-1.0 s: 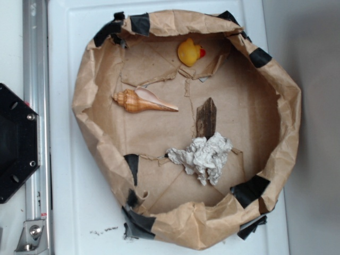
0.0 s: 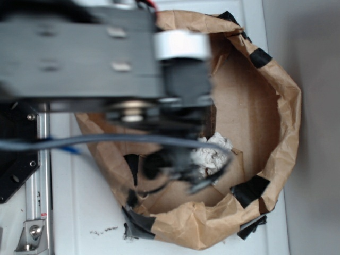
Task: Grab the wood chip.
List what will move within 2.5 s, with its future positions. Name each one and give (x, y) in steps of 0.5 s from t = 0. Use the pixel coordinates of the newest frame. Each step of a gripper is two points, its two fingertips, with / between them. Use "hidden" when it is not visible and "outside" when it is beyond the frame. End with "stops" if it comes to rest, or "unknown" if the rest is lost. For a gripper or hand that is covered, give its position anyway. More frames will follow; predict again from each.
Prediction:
crumpled white paper: (203, 157) (203, 157) (203, 157) (201, 159) (197, 160) (191, 161)
orange spiral seashell: hidden (141, 100) (141, 100) (138, 102) (131, 106) (129, 107)
black robot gripper: (143, 80)/(143, 125) (212, 78)/(211, 116) (195, 85)/(195, 120) (182, 91)/(189, 126) (193, 94)/(199, 129) (210, 104)/(208, 136)

